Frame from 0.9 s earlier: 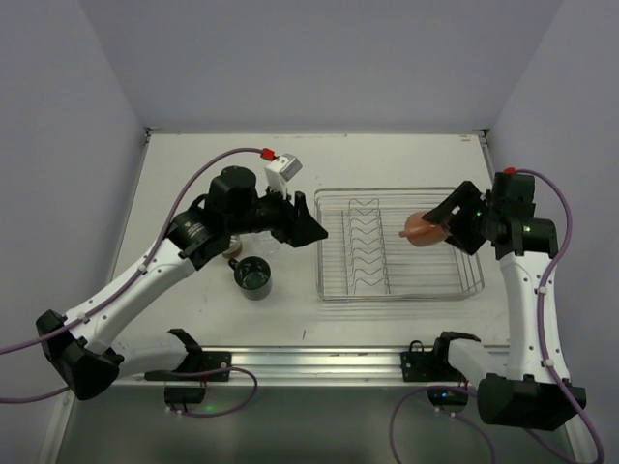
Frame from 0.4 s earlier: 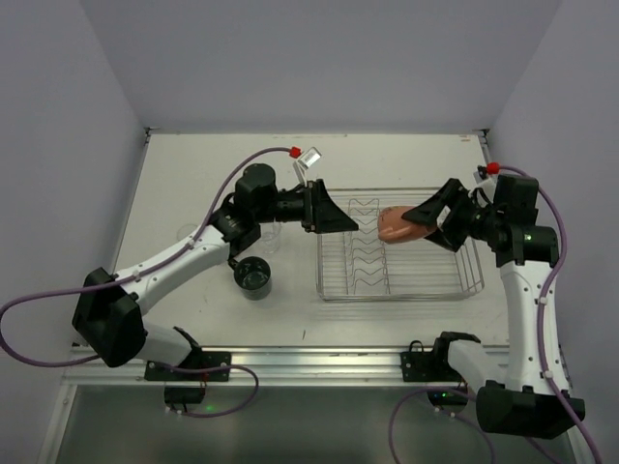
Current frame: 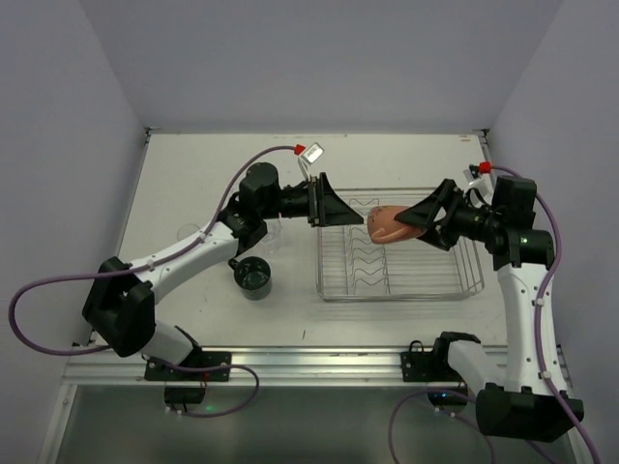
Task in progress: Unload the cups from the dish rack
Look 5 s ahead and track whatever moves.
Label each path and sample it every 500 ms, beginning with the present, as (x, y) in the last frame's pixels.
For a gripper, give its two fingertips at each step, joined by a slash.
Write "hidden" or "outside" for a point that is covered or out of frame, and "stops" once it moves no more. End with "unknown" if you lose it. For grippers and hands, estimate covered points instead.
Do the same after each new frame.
salmon pink mug: (396, 223) (390, 222) (385, 222) (381, 223) (378, 224) (344, 204) (257, 175) (214, 194) (209, 204) stops
robot's left gripper: (357, 220)/(363, 219) (363, 220)/(365, 217) (366, 218)/(361, 215) (375, 225)/(371, 222) (375, 225)/(375, 224) (348, 205)/(348, 205) (263, 166)/(265, 165) (226, 194)/(228, 194) (220, 203)/(222, 203) (221, 210)/(223, 210) (216, 206)/(228, 205)
robot's right gripper: (398, 217)/(409, 231) (394, 216)/(402, 228) (390, 214)/(395, 226) (385, 218)/(390, 229) (384, 220)/(390, 230) (386, 226)/(400, 235) (391, 232)/(411, 244) (395, 234)/(418, 246) (394, 240)/(417, 252) stops

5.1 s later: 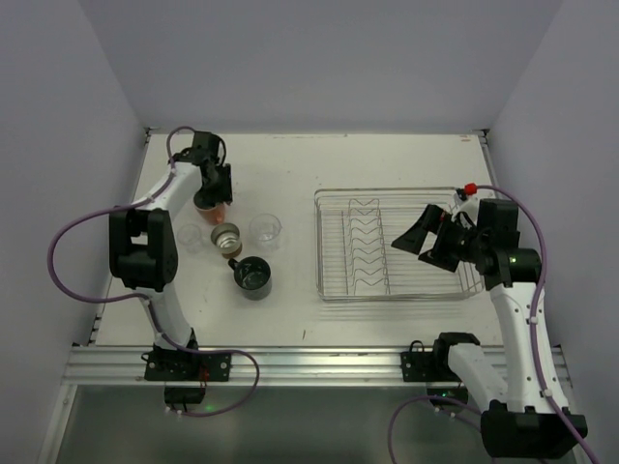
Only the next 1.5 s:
robot's left gripper: (215, 204)/(229, 203) (206, 169)/(228, 166) (240, 188)/(257, 191) unknown

